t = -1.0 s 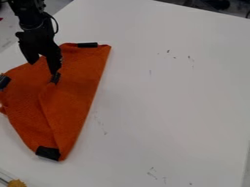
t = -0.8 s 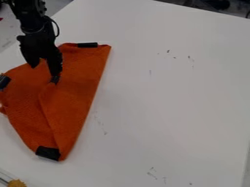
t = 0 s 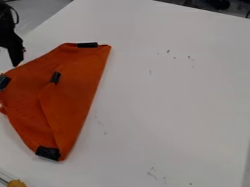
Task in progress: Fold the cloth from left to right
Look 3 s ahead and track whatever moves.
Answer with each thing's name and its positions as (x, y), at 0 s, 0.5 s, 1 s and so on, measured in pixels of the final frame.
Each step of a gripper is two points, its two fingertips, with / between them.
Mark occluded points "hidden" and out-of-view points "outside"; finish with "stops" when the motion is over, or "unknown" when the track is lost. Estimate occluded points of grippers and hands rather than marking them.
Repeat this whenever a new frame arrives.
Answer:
orange cloth with black tape: (55, 93) (55, 93) (54, 93) (48, 92) (48, 92) (53, 94) (59, 97)
black robot gripper: (0, 56)/(15, 66) (0, 76)/(4, 86) (0, 84)/(1, 93) (0, 84)/(0, 88) (0, 81)/(0, 84) (27, 66)/(30, 68) (59, 70)/(63, 73)

